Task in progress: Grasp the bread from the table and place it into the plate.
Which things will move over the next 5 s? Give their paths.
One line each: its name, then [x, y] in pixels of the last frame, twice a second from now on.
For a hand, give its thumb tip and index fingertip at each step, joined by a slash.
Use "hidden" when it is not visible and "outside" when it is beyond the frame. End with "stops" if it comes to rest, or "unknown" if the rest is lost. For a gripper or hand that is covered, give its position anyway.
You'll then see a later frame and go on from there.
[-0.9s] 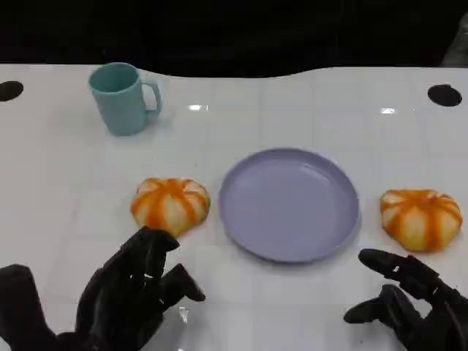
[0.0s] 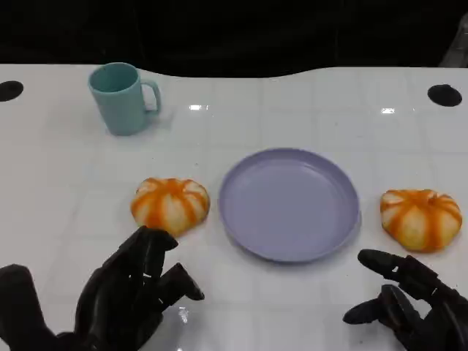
orange-striped bread: [170, 208] [170, 208] [170, 208] [170, 208] [170, 208] [170, 208] [170, 208] [177, 191] [184, 171] [241, 147] [272, 156]
left robot hand: [202, 297]/[176, 244] [191, 279]/[183, 211] [179, 262]/[189, 178] [174, 247]/[193, 162] [176, 236]/[192, 171] [177, 227]/[191, 179] [176, 222]/[188, 185] [179, 208]/[189, 172] [184, 192]/[191, 155] [232, 175]/[246, 127] [258, 183]/[279, 137]

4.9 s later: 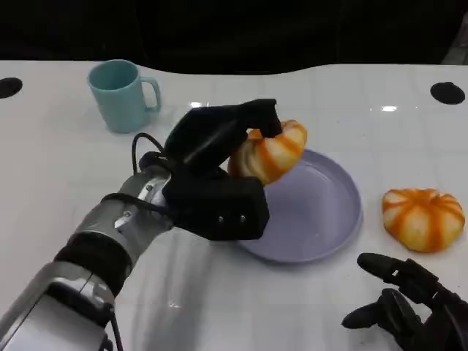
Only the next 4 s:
orange-striped bread: [268, 154] [288, 164] [291, 175] [293, 187] [272, 210] [265, 212] stops
left robot hand: [254, 182]/[274, 135] [274, 187]/[296, 146] [273, 191]/[296, 151] [273, 195]/[296, 157] [269, 189]/[291, 143] [251, 186]/[264, 144] [217, 224]/[208, 177] [188, 267]/[160, 212] [192, 286]/[168, 232]

